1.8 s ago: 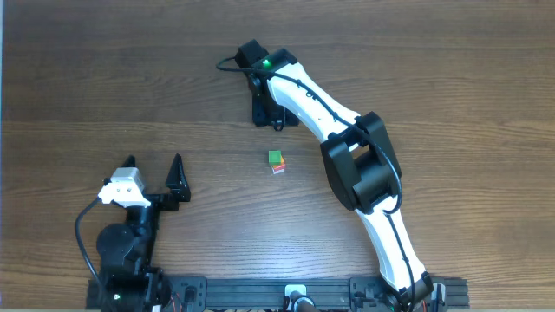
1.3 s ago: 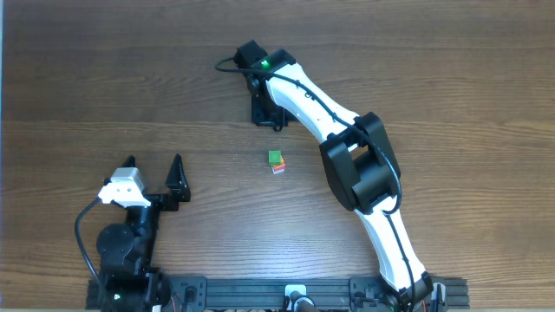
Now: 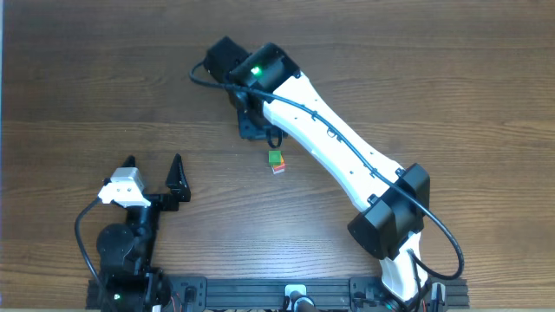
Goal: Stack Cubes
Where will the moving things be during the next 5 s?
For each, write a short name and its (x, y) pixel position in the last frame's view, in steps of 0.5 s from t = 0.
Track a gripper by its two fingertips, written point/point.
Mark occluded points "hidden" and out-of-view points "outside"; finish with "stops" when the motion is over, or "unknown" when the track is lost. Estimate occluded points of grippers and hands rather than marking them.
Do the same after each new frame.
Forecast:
right gripper: (265, 127)/(278, 127) (268, 148)/(281, 148) (266, 153)/(279, 153) (267, 156)/(280, 156) (268, 154)/(281, 154) (269, 154)/(282, 154) (269, 154)/(282, 154) (269, 154)/(282, 154) (269, 154)/(282, 154) (259, 155)/(293, 154) (251, 132)/(294, 132)

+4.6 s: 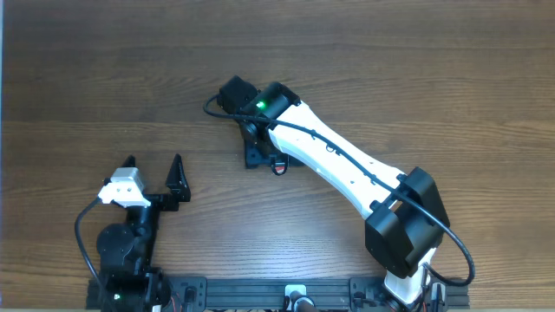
right gripper: (257, 155)/(295, 154) (250, 127)/(294, 127) (323, 87)/(367, 90) (388, 59)/(435, 66) (404, 116)/(456, 122) (403, 138)/(456, 142) (374, 155)/(425, 149) (373, 157)/(425, 149) (378, 157)/(429, 153) stops

